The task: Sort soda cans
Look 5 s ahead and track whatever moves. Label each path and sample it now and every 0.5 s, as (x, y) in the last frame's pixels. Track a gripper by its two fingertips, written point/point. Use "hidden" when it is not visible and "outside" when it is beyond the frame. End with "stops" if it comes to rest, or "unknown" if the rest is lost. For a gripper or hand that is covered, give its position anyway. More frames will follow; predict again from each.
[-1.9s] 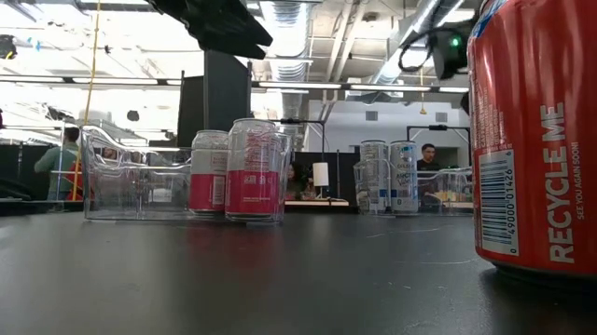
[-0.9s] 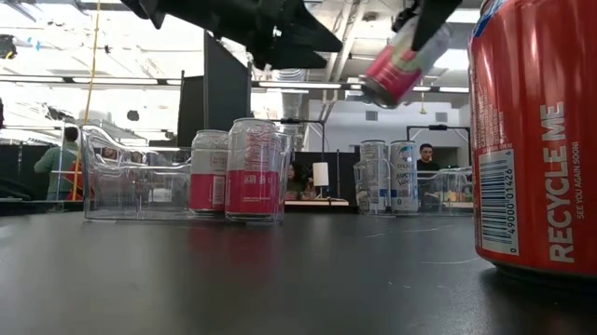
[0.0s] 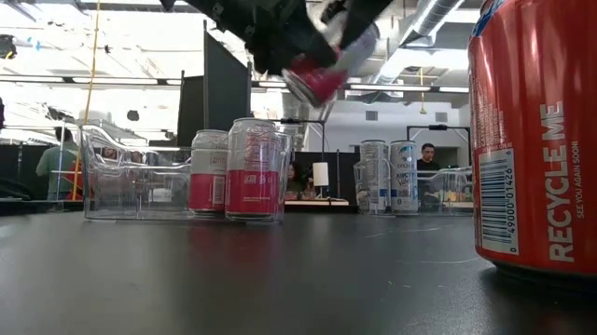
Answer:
pink and white Spindrift can: (330, 61) (319, 44) (320, 42) (305, 37) (271, 36) (215, 57) (202, 67) (199, 71) (199, 75) (200, 80) (199, 88)
robot's left gripper: (321, 81)/(332, 63) (322, 80)/(332, 65) (323, 78)/(332, 66) (315, 82)/(326, 75) (273, 63)/(288, 52) (223, 85)/(234, 75) (214, 94)/(222, 88) (216, 94)/(220, 87) (216, 98)/(220, 91) (217, 102)/(222, 94) (220, 114)/(228, 107)
robot's right gripper: (343, 47)/(328, 62) (330, 25)/(315, 43) (332, 20)/(313, 42) outside outside outside outside (209, 19)/(209, 20) (204, 32)/(204, 32) (204, 39)/(204, 39) (198, 49)/(198, 49)

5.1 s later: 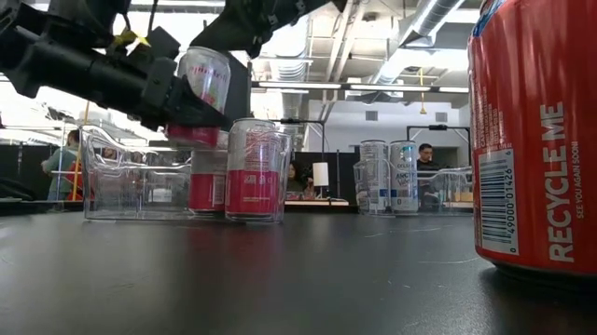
pink and white Spindrift can: (199, 98) (199, 103) (201, 115) (197, 157) (197, 167) stops
robot's left gripper: (221, 120)/(229, 115) (224, 129)/(231, 123) (224, 135)/(232, 126) (231, 124)/(239, 106) (229, 125)/(238, 110) (226, 119)/(238, 107) (216, 63)/(225, 45) (183, 21)/(183, 1) (178, 3)/(178, 3) (194, 9)/(194, 9) outside
robot's right gripper: (195, 63)/(195, 63) (195, 79)/(195, 79) (198, 84)/(198, 84) (207, 101)/(207, 101) (208, 100)/(208, 100) (202, 85)/(202, 85) (195, 29)/(195, 29) outside outside outside outside

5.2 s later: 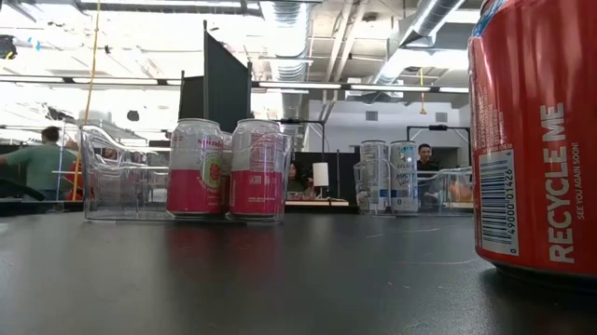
robot's right gripper: outside outside outside outside outside (387, 7)/(387, 7) (384, 3)/(384, 3) (384, 3)/(384, 3) (385, 2)/(385, 2) outside outside

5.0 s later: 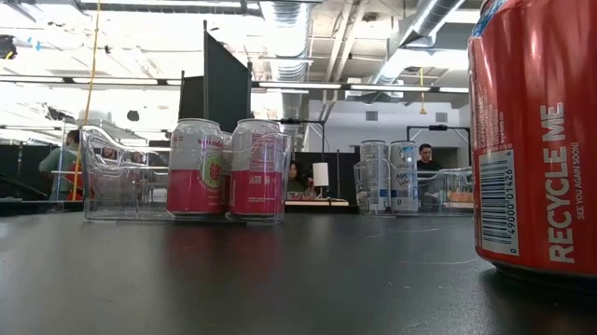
slim silver and blue can: hidden hidden hidden hidden hidden (230, 13) (276, 43) (325, 82) (348, 85) (354, 75) (368, 66)
robot's left gripper: outside outside outside outside outside outside (286, 31)/(290, 20) (326, 88)/(330, 81) (348, 80)/(347, 77) (360, 64)/(350, 66) (372, 52)/(357, 60)
robot's right gripper: outside outside outside outside outside outside outside outside outside (383, 41)/(389, 44) (378, 52)/(382, 59)

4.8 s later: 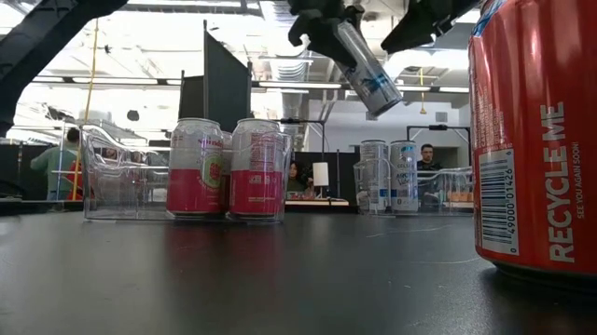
slim silver and blue can: (365, 69) (372, 61) (376, 57) (378, 55) (377, 58) (378, 66) (384, 77) (391, 89) (390, 105) (382, 122) (382, 128)
robot's left gripper: (368, 56)/(354, 63) (375, 48)/(361, 57) (379, 43)/(365, 53) (377, 46)/(363, 54) (373, 52)/(359, 60) (353, 53)/(344, 58) (339, 45)/(332, 43) (345, 55)/(344, 46) (359, 55)/(358, 45) (361, 78)/(360, 77) (361, 90)/(361, 90)
robot's right gripper: (380, 47)/(387, 51) (375, 54)/(377, 64) (354, 84)/(355, 88) (352, 78)/(353, 83) (352, 80)/(355, 85) (354, 86)/(360, 92) (354, 102)/(365, 108) (363, 109)/(380, 112) (369, 121)/(386, 123) (355, 140)/(373, 142) (360, 142)/(378, 143)

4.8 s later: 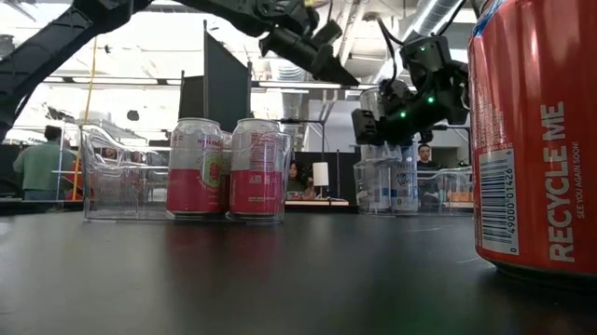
slim silver and blue can: (381, 127) (383, 131) (383, 133) (384, 136) (384, 139) (387, 151) (389, 163) (391, 175) stops
robot's left gripper: (359, 83)/(359, 83) (367, 86)/(367, 86) (373, 90)/(373, 90) (371, 103)/(371, 103) (371, 105)/(371, 105) stops
robot's right gripper: (358, 141)/(376, 142) (361, 146)/(380, 146) (361, 149)/(380, 149) (362, 151)/(380, 150) (360, 152)/(378, 150) (354, 147)/(376, 147) (356, 150)/(378, 149) (359, 150)/(381, 148) (361, 149)/(383, 147) (366, 147)/(389, 144) (367, 144)/(391, 144)

